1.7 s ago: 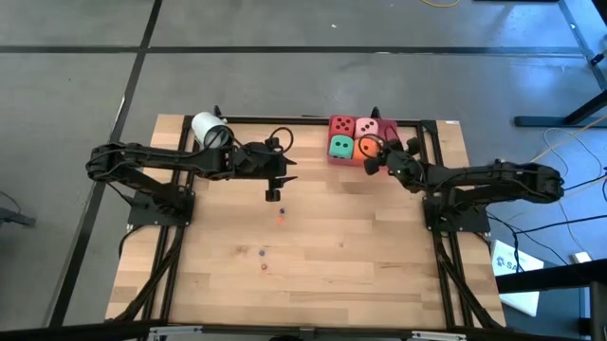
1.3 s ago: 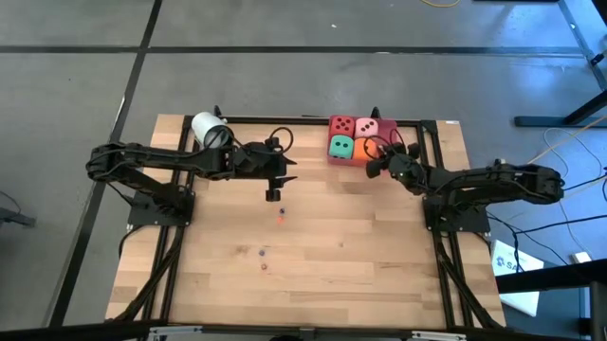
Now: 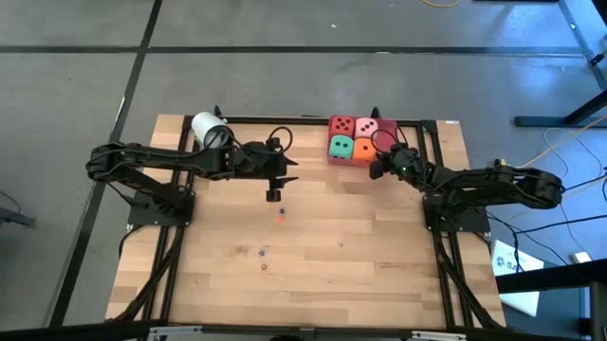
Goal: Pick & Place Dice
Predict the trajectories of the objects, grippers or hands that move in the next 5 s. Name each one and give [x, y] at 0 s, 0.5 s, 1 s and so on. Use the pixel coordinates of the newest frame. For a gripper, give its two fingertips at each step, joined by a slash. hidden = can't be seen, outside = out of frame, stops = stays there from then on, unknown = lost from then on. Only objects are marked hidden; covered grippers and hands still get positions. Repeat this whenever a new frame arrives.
robot's left gripper: [299, 166]/[299, 179] [299, 166]/[299, 179] [299, 166]/[300, 178] [288, 160]/[289, 172] [270, 166]/[271, 178] [269, 178]/[271, 188] [272, 177]/[275, 187] [275, 179]/[277, 189] [277, 177]/[278, 186] [281, 179]/[282, 188] [279, 181]/[281, 190]
robot's right gripper: [376, 154]/[380, 152] [374, 154]/[381, 152] [368, 150]/[376, 146] [359, 167]/[361, 156] [342, 194]/[341, 181] [323, 203]/[324, 191] [313, 210]/[315, 199] stops

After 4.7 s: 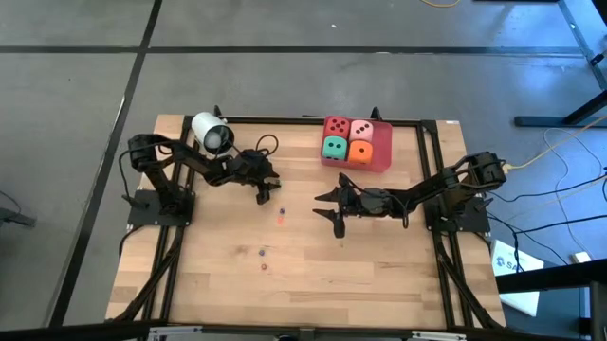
small green die: [278, 182] [278, 182] [278, 182] [278, 182] [278, 180] [283, 175] [291, 172] [297, 176] [298, 181] stops
robot's left gripper: [280, 181]/[281, 190] [276, 183]/[277, 192] [272, 185]/[274, 194] [272, 188]/[273, 193] [274, 191]/[274, 192] [288, 181]/[288, 182] [295, 174]/[295, 175] [299, 182]/[299, 184] [301, 187]/[301, 189] stops
robot's right gripper: [313, 209]/[314, 199] [313, 209]/[314, 198] [313, 210]/[314, 199] [313, 210]/[314, 199] [313, 210]/[314, 199] [312, 208]/[314, 197] [310, 194]/[310, 186] [314, 185]/[311, 178] [301, 188]/[298, 182] [301, 188]/[297, 181] [297, 185]/[293, 178]

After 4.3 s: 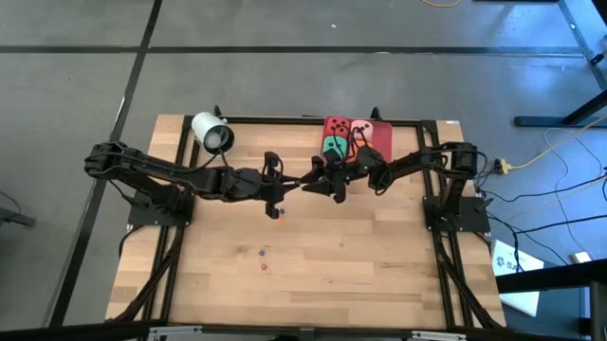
robot's left gripper: [300, 186]/[300, 188] [300, 187]/[300, 189] [299, 185]/[299, 187] [299, 186]/[299, 188] [300, 189]/[299, 191] [300, 193]/[300, 195] [300, 195]/[300, 197] [301, 196]/[301, 201] [302, 197]/[300, 209] [300, 193]/[299, 206] [290, 179]/[290, 193]

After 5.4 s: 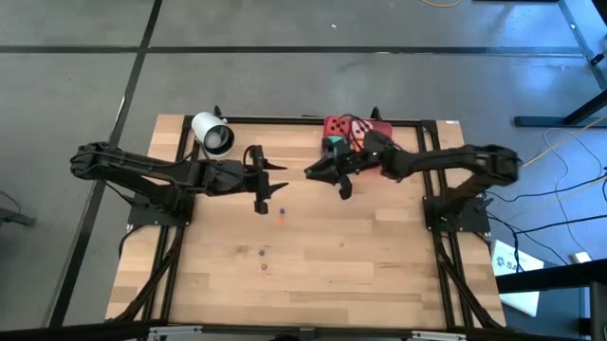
small green die: [307, 172] [346, 145] hidden hidden hidden hidden hidden hidden hidden hidden hidden
robot's left gripper: [287, 176]/[288, 190] [285, 167]/[286, 180] [287, 165]/[287, 177] [287, 168]/[286, 179] [287, 170]/[286, 180] [286, 171]/[285, 181] [286, 171]/[285, 181] [286, 171]/[285, 181] [286, 171]/[285, 182] [284, 172]/[284, 182] [273, 180]/[272, 190]
robot's right gripper: [306, 176]/[305, 172] [343, 148]/[344, 144] [372, 140]/[374, 136] [378, 143]/[380, 139] [378, 150]/[380, 147] [377, 158]/[379, 155] [375, 161]/[377, 158] [374, 164]/[375, 159] [375, 163]/[379, 154] [376, 153]/[381, 144] [345, 156]/[346, 144]

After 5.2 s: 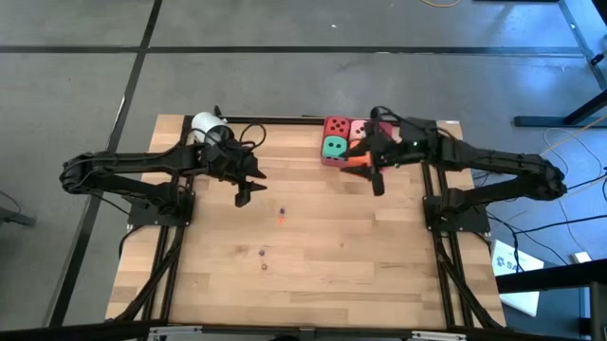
robot's left gripper: [268, 183]/[267, 192] [262, 193]/[262, 202] [262, 197]/[263, 205] [269, 203]/[269, 211] [273, 207]/[274, 214] [275, 205]/[275, 212] [276, 204]/[277, 212] [275, 206]/[276, 214] [275, 208]/[275, 213] [275, 209]/[275, 212] [281, 202]/[281, 203]
robot's right gripper: [340, 169]/[339, 156] [334, 200]/[333, 188] [327, 213]/[327, 201] [313, 220]/[314, 209] stops

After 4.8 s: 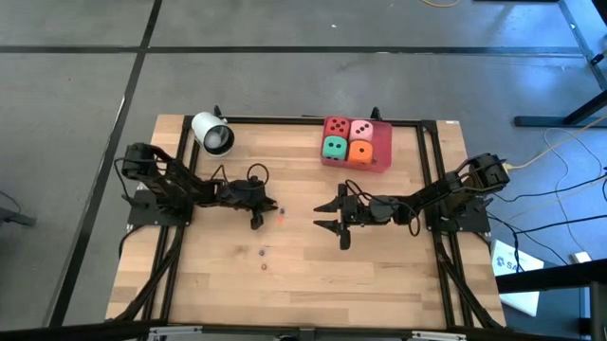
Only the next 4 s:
small pale yellow die: [276, 205] [278, 183] [281, 176] [290, 180] [296, 182] stops
robot's left gripper: [278, 208]/[278, 210] [280, 185]/[280, 187] [282, 178]/[282, 180] [293, 184]/[293, 186] [298, 184]/[298, 186] stops
robot's right gripper: [313, 222]/[314, 210] [311, 213]/[311, 201] [300, 195]/[299, 185] [303, 189]/[301, 182] [303, 185]/[301, 178] [295, 184]/[293, 177] stops

